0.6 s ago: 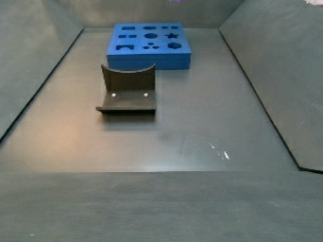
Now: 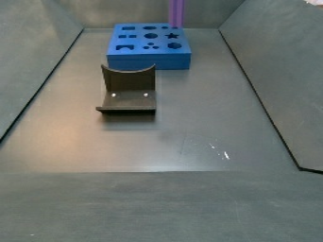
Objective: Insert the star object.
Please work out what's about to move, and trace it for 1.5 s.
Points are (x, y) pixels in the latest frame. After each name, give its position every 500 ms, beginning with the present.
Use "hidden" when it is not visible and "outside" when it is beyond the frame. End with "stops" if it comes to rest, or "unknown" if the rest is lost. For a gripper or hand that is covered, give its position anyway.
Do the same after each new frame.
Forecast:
purple star peg: (176, 13) (175, 18) stops

